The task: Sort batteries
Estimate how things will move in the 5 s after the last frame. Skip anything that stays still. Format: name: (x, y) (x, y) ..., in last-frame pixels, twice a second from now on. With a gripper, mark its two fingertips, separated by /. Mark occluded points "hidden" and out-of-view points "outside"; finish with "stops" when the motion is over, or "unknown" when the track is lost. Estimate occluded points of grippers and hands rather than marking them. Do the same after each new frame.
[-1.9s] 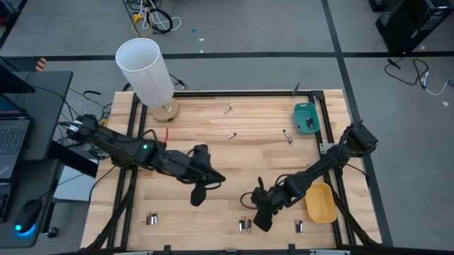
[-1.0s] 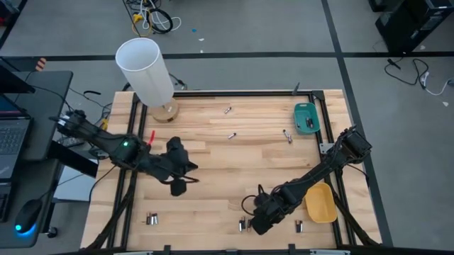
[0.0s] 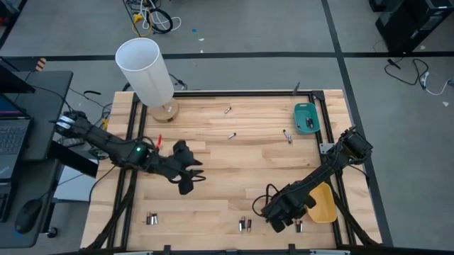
robot's left gripper: (202, 163)/(204, 171) (203, 162)/(204, 170) (203, 162)/(204, 170) (201, 162)/(202, 169) (200, 161)/(202, 169) (201, 158)/(202, 166) (201, 158)/(202, 166) (197, 155)/(198, 163) (190, 154)/(191, 162) (186, 142)/(187, 150) (183, 120)/(188, 126)
robot's right gripper: (293, 224)/(298, 220) (295, 225)/(300, 221) (295, 224)/(300, 221) (297, 229)/(303, 226) (295, 229)/(301, 228) (293, 226)/(299, 224) (294, 225)/(296, 224) (276, 216)/(278, 215) (258, 178)/(260, 178) (263, 147)/(264, 146) (288, 110)/(290, 110)

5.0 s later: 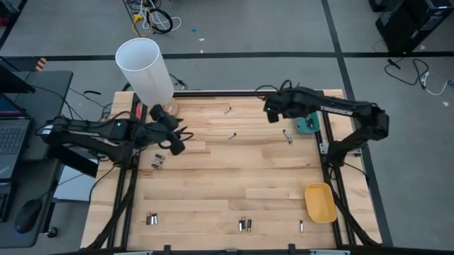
robot's left gripper: (183, 120)/(188, 126) (178, 107)/(183, 111) (189, 104)/(190, 104) (173, 114)/(173, 115) (174, 117)/(175, 118) (180, 122)/(181, 122) (173, 126)/(173, 126) (158, 143)/(159, 143) (165, 149)/(168, 154) (155, 154)/(160, 159) (155, 152)/(167, 158)
robot's right gripper: (288, 110)/(290, 110) (299, 114)/(300, 114) (307, 110)/(309, 109) (304, 112)/(305, 112) (305, 113)/(310, 113) (273, 103)/(278, 103) (248, 126)/(250, 125) (226, 149)/(228, 148) (223, 148)/(224, 147) (216, 143)/(218, 142) (222, 152)/(223, 151)

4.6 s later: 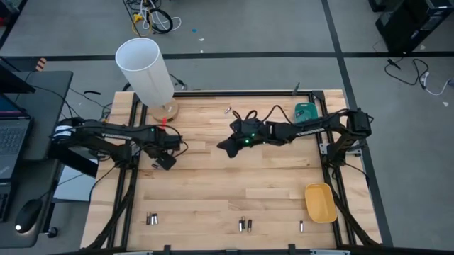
silver battery: (157, 161) (157, 166) (156, 170) (154, 179) (153, 188) (153, 189) stops
black battery: (157, 166) (155, 170) (154, 173) (150, 182) (147, 191) (145, 194) (144, 198) (142, 202) (142, 200) stops
robot's left gripper: (156, 154)/(161, 159) (155, 151)/(167, 157) (150, 155)/(162, 160) (151, 159)/(160, 164) (156, 161)/(158, 162) (188, 143)/(189, 144) (210, 127)/(212, 128) (215, 128)/(216, 128) stops
robot's right gripper: (217, 146)/(219, 145) (222, 152)/(223, 151) (223, 156)/(225, 154) (223, 156)/(225, 155) (224, 164)/(225, 163) (221, 155)/(223, 154) (212, 140)/(215, 137) (212, 137)/(214, 136) (212, 138)/(212, 138) (211, 137)/(212, 136) (211, 134)/(212, 133)

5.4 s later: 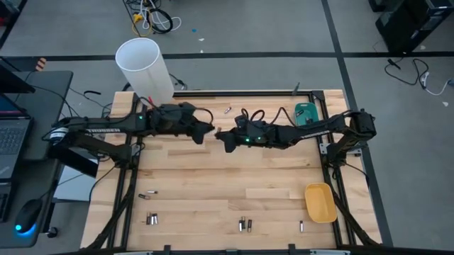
black battery: (219, 132) hidden hidden hidden hidden hidden (299, 121) stops
robot's left gripper: (212, 125)/(215, 127) (197, 124)/(199, 127) (193, 128)/(196, 132) (194, 129)/(197, 133) (179, 149)/(182, 152) (160, 179)/(164, 182) (145, 190)/(147, 195) (143, 191)/(144, 198) (144, 189)/(144, 193) (152, 190)/(153, 192) (169, 188)/(170, 190)
robot's right gripper: (216, 135)/(217, 134) (264, 115)/(265, 114) (298, 115)/(299, 115) (304, 119)/(309, 118) (277, 122)/(283, 120) (254, 134)/(259, 132) (244, 145)/(248, 143) (243, 150)/(248, 148) (242, 150)/(246, 149) (240, 151)/(244, 149) (236, 155)/(240, 153)

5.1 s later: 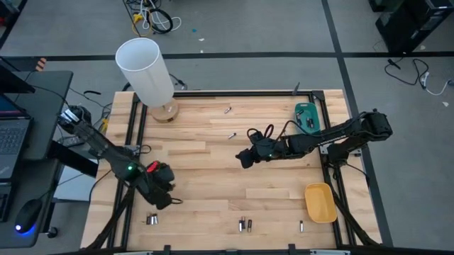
silver battery: hidden hidden (173, 162) (178, 157) (183, 151) hidden hidden hidden (205, 120) (209, 115) (214, 108)
robot's left gripper: (173, 186)/(173, 188) (205, 171)/(205, 174) (217, 154)/(218, 157) (226, 149)/(226, 151) (226, 145)/(227, 147) (229, 143)/(230, 145) (228, 148)/(229, 151) (216, 159)/(218, 162) (215, 164)/(216, 167) (213, 169)/(214, 172) (212, 170)/(214, 173)
robot's right gripper: (236, 156)/(239, 155) (227, 155)/(229, 156) (225, 146)/(228, 141) (225, 147)/(226, 142) (224, 141)/(226, 137) (225, 141)/(226, 140) (226, 133)/(227, 132) (265, 118)/(266, 118) (295, 122)/(297, 122) (303, 120)/(305, 121) (308, 115)/(311, 115)

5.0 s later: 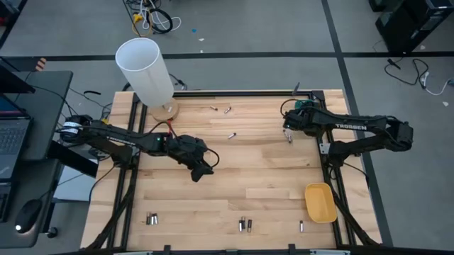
silver battery: (214, 108) (218, 102) (220, 98) stops
robot's left gripper: (212, 170)/(214, 173) (205, 176)/(206, 180) (194, 182)/(195, 185) (198, 183)/(198, 186) stops
robot's right gripper: (308, 115)/(311, 115) (295, 120)/(300, 121) (268, 142)/(272, 141) (249, 181)/(251, 179) (253, 216)/(254, 212) (254, 221)/(250, 216) (257, 226)/(251, 223) stops

